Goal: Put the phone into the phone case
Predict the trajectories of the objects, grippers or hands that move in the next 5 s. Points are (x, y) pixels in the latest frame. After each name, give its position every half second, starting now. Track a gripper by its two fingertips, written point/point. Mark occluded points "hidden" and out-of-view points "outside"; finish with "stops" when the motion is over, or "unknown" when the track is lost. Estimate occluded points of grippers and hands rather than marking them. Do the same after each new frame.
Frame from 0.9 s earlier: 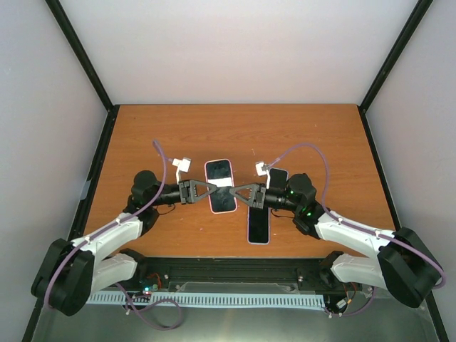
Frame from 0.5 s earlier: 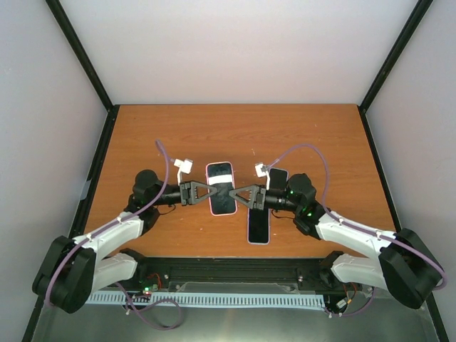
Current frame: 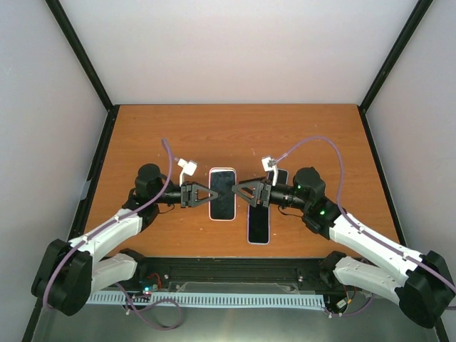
phone in pink case: (222, 194) (225, 201) (227, 199) (227, 192) (226, 178) (226, 179) (220, 175) (207, 179) (207, 182) (205, 184) (204, 185)
robot's left gripper: (218, 194)/(218, 195) (220, 200)/(220, 201) (222, 198)/(222, 200) (222, 192)/(222, 193) (221, 179)/(221, 179) (220, 178)/(220, 179) (216, 177)/(217, 177) (202, 179)/(204, 178) (203, 182)/(205, 180) (195, 185)/(205, 176) (181, 173)/(198, 163)
robot's right gripper: (233, 188)/(239, 184) (232, 184)/(237, 182) (239, 182)/(240, 181) (236, 189)/(242, 186) (236, 199)/(240, 198) (238, 198)/(238, 198) (238, 197)/(242, 199) (243, 192)/(256, 194) (246, 194)/(263, 196) (250, 190)/(269, 193) (264, 179)/(287, 182)

